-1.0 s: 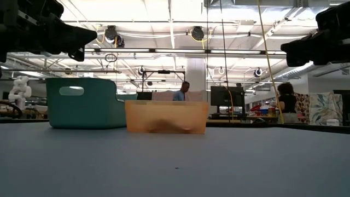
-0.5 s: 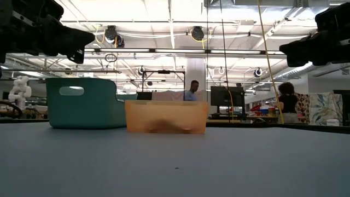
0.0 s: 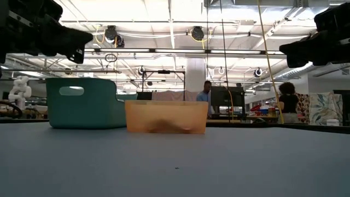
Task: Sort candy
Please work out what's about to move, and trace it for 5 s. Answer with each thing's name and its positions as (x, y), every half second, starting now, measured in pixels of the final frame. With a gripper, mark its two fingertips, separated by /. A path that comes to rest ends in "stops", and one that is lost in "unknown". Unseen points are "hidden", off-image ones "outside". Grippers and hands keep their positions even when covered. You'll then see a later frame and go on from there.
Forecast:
robot's left gripper: (91, 38)/(90, 37) (83, 31)/(82, 30) (79, 44)/(78, 43) (86, 47)/(85, 47) (85, 50)/(84, 49) (85, 45)/(85, 44) stops

